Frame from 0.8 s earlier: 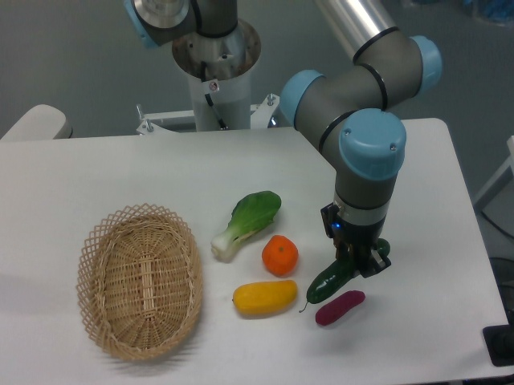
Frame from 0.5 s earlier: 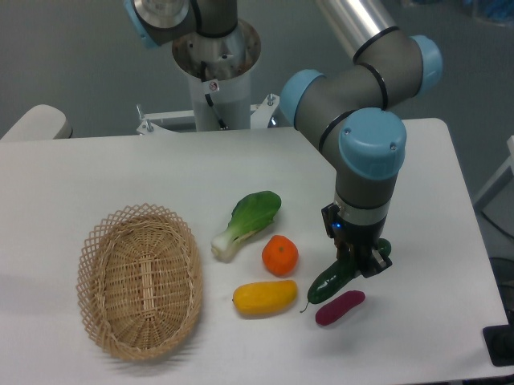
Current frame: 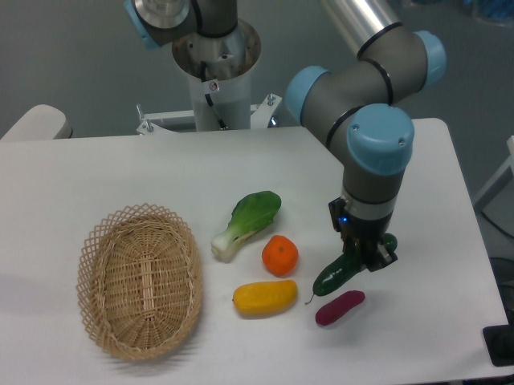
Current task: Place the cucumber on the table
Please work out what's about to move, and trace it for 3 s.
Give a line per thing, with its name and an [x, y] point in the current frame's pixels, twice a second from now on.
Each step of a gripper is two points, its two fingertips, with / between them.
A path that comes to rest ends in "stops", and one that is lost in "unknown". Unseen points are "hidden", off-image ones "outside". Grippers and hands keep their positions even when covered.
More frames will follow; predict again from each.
dark green cucumber: [354, 265] [368, 245] [367, 250] [366, 253] stops
gripper: [358, 266]/[347, 253] [373, 247]/[365, 233] [374, 252]/[368, 239] [372, 256]/[366, 243] [377, 262]/[360, 230] [372, 271]/[347, 235] [324, 287]/[297, 250]

